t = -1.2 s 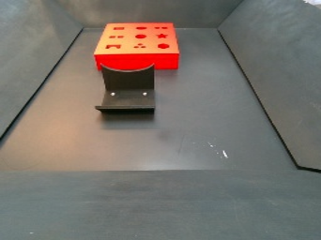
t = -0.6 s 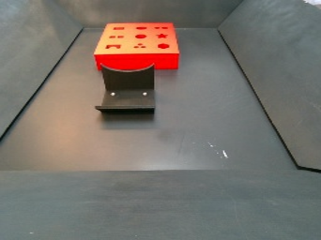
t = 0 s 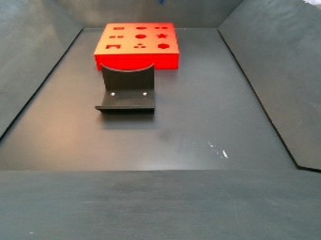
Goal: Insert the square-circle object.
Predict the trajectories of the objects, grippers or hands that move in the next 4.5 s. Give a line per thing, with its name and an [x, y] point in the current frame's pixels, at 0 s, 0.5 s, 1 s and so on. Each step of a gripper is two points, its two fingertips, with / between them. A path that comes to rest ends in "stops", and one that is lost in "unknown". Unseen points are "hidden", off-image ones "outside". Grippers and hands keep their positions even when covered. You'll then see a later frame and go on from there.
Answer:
blue two-pronged peg: [161, 1] [160, 3] [161, 6] [164, 9] [162, 8] [156, 8] [157, 8] [159, 9] [161, 11] [162, 13]
robot gripper: outside outside outside [167, 1]/[164, 0] outside outside outside [160, 1]/[160, 0] [161, 4]/[161, 3] [162, 8]/[162, 6]

